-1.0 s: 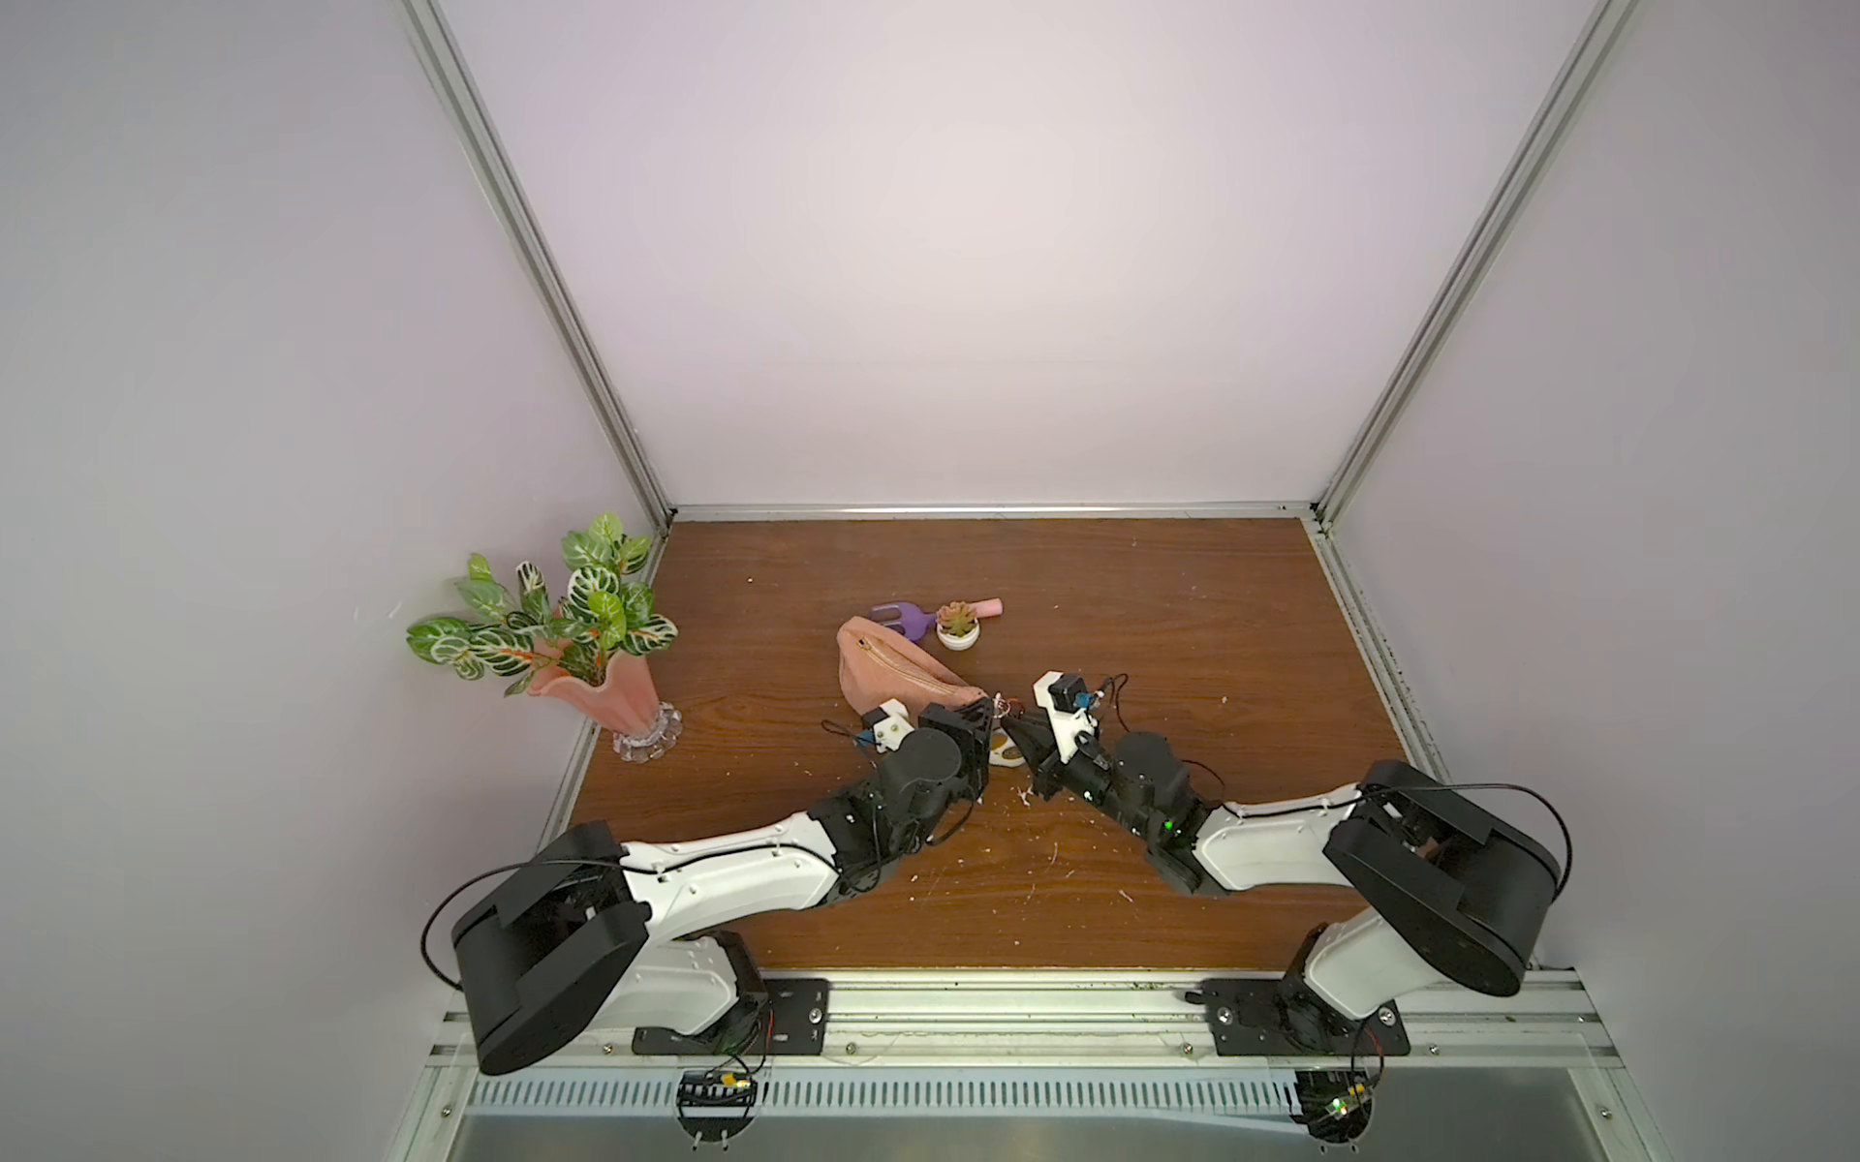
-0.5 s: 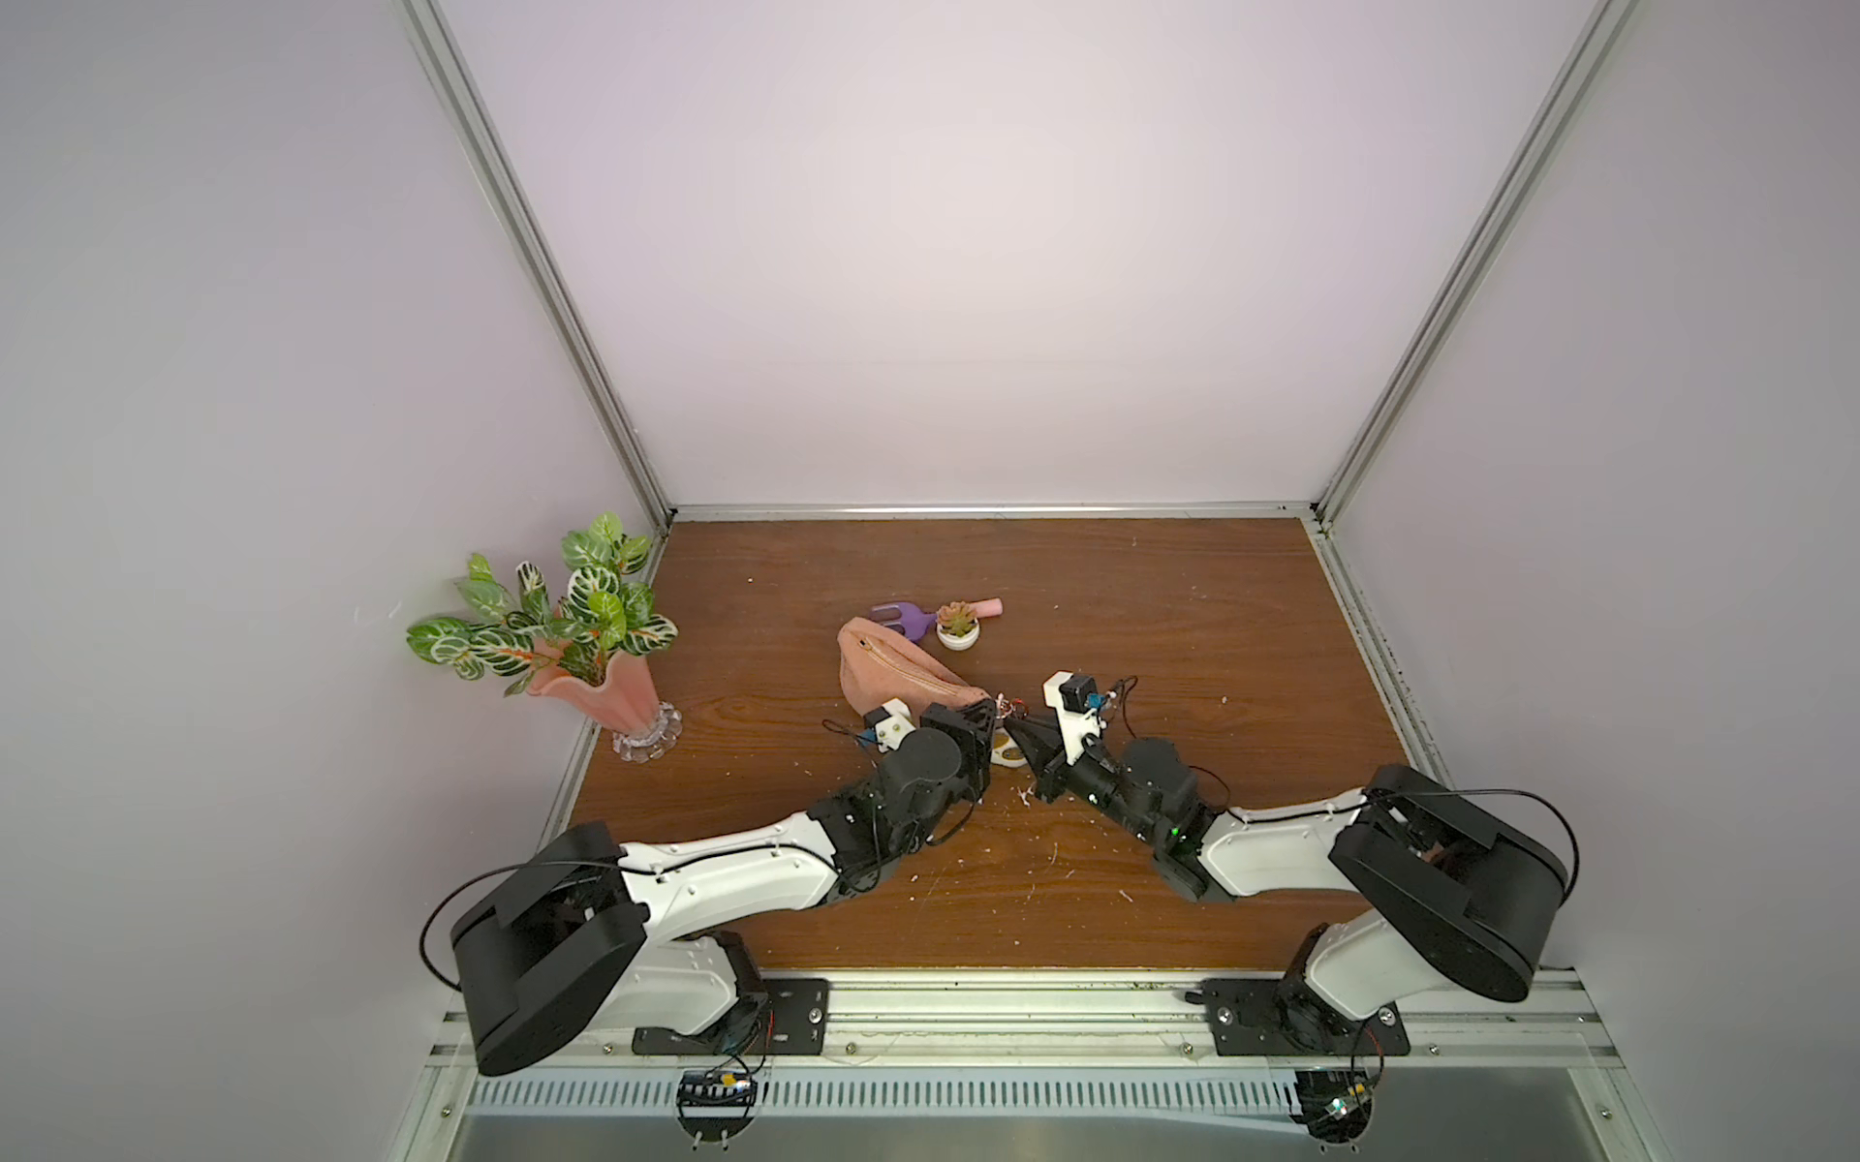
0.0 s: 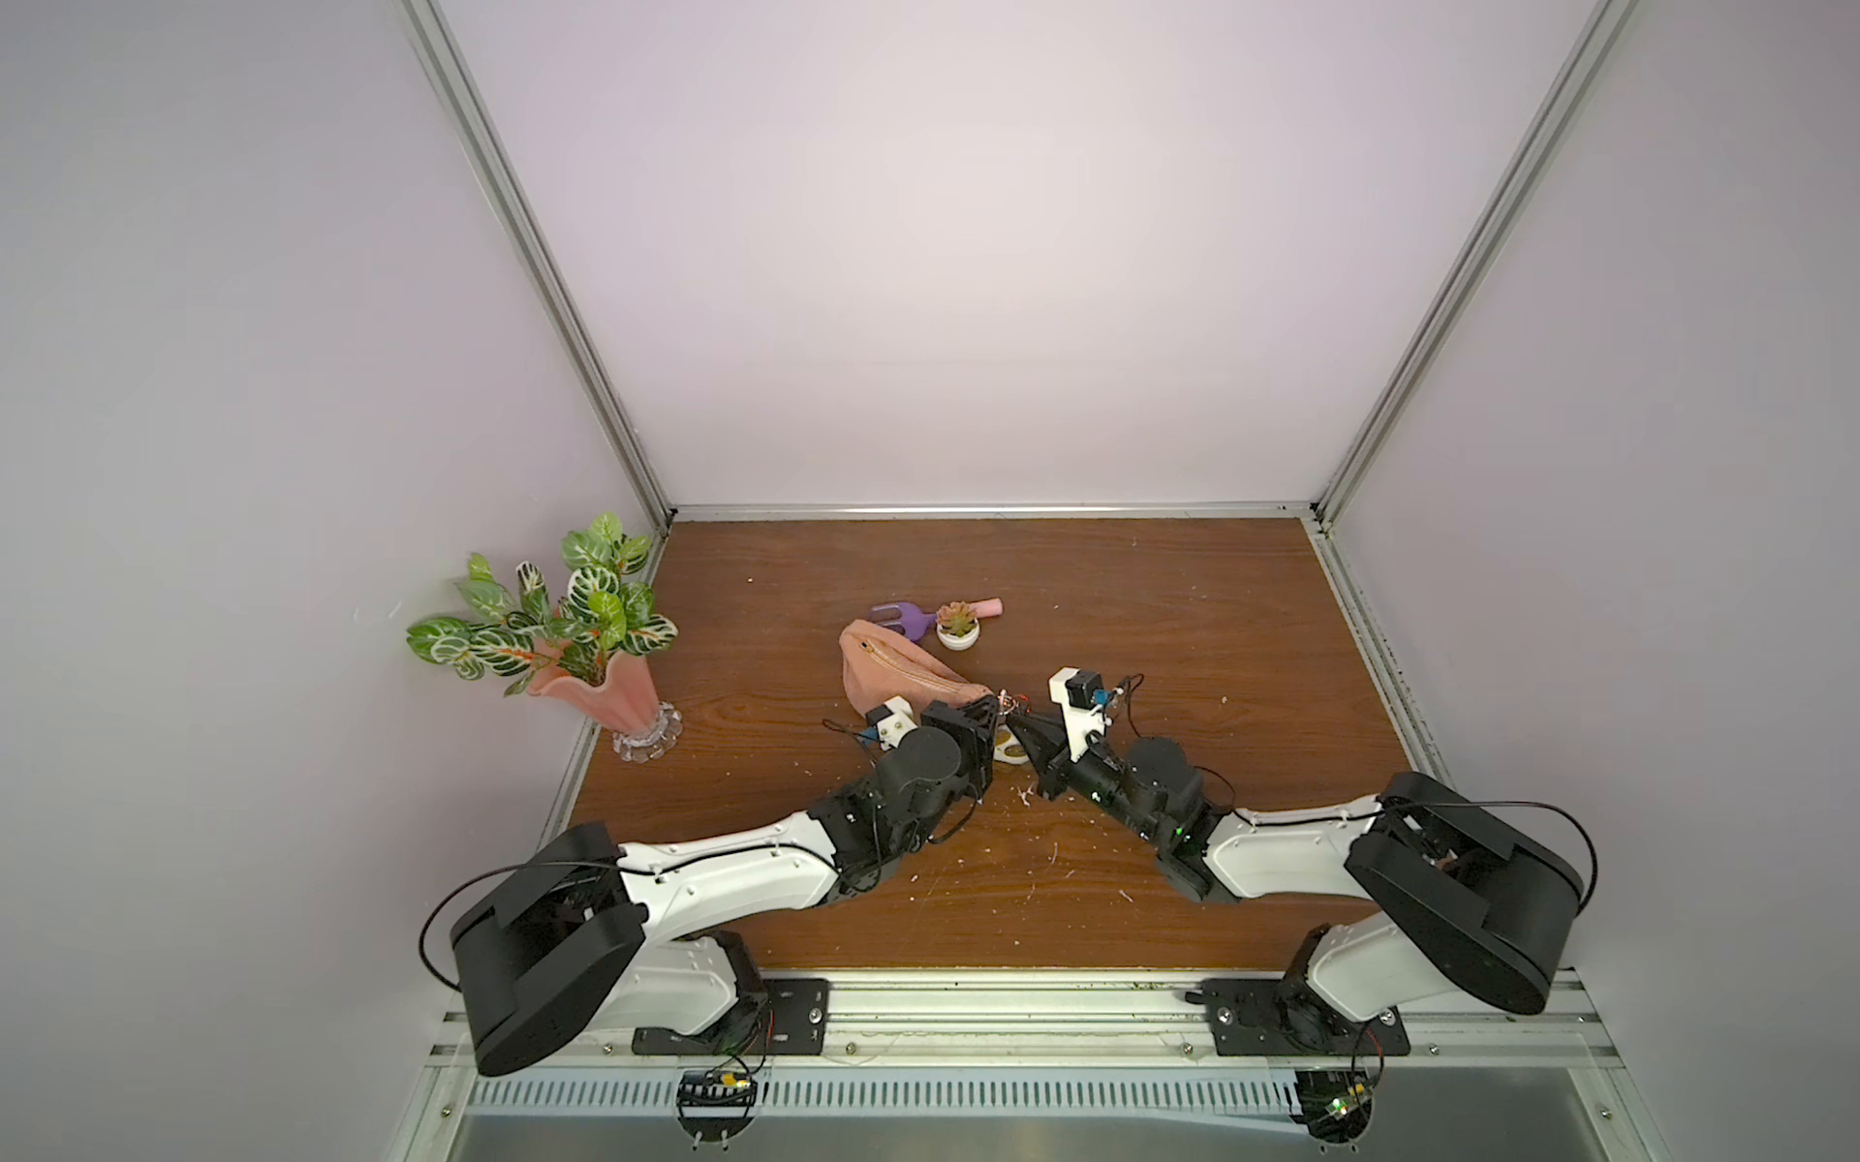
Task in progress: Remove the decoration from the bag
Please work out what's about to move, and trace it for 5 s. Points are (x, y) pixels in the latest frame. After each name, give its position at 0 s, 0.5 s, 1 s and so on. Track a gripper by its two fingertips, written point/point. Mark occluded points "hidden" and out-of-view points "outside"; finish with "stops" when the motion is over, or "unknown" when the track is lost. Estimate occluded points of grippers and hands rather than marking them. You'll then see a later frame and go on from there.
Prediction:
pink zipper bag: (907, 683) (910, 686) (901, 680) (898, 677) (887, 674) (893, 676) (921, 692) (937, 693) stops
white and brown plush charm: (1011, 744) (1014, 744) (1008, 738) (1006, 738) (1009, 706) (1040, 726) (1077, 743) (1092, 761) (1100, 768) (1092, 763) (1087, 755)
left gripper: (994, 694)/(1000, 700) (997, 694)/(1003, 700) (988, 686)/(994, 691) (982, 686)/(991, 691) (974, 701)/(983, 706) (982, 701)/(991, 707) (1024, 687)/(1033, 693) (1057, 656)/(1066, 662) (1082, 645)/(1093, 651) (1090, 626)/(1099, 632) (1052, 615)/(1061, 624)
right gripper: (1006, 718)/(1014, 709) (1008, 718)/(1017, 709) (1003, 712)/(1011, 703) (997, 712)/(1006, 703) (1002, 678)/(1014, 669) (1043, 705)/(1052, 697) (1083, 720)/(1094, 714) (1093, 738)/(1105, 732) (1100, 745)/(1112, 739) (1092, 737)/(1104, 731) (1087, 725)/(1098, 719)

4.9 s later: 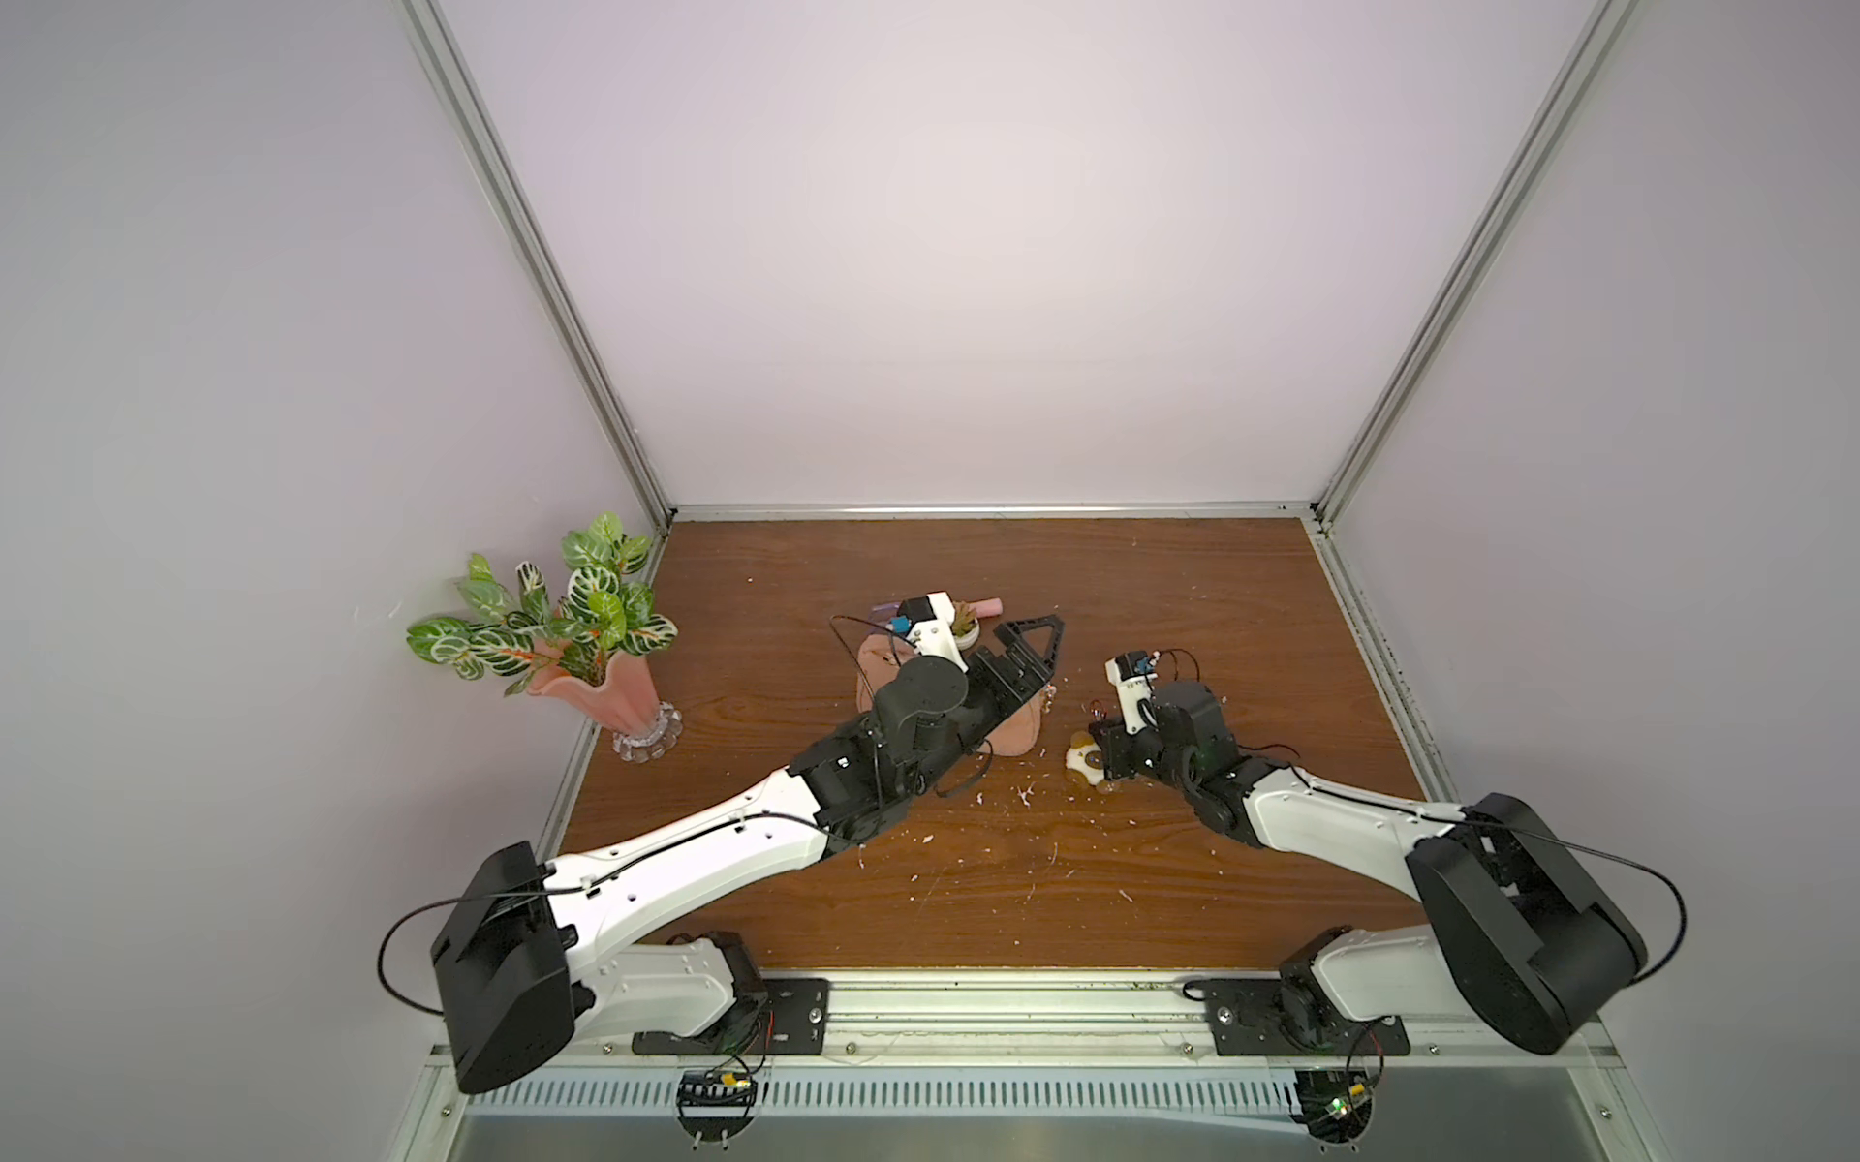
white and brown plush charm: (1087, 758) (1084, 735) (1087, 718) (1085, 783) (1075, 770) stops
left gripper: (1055, 613)/(1064, 622) (1032, 630)/(1040, 636) (1029, 627)/(1038, 633) (1029, 630)/(1038, 636) (1026, 630)/(1035, 636) (1026, 630)/(1035, 636) (1018, 628)/(1027, 634) (901, 580)/(920, 618) (730, 620)/(775, 608) (696, 684)/(770, 658) (703, 688)/(789, 668)
right gripper: (1087, 729)/(1099, 723) (1084, 700)/(1096, 694) (1084, 694)/(1096, 688) (1079, 752)/(1091, 747) (1075, 729)/(1087, 723) (1069, 720)/(1081, 715) (1072, 741)/(1089, 730) (1133, 746)/(1130, 697) (1236, 679)/(1313, 696) (1248, 674)/(1338, 703) (1222, 668)/(1317, 688)

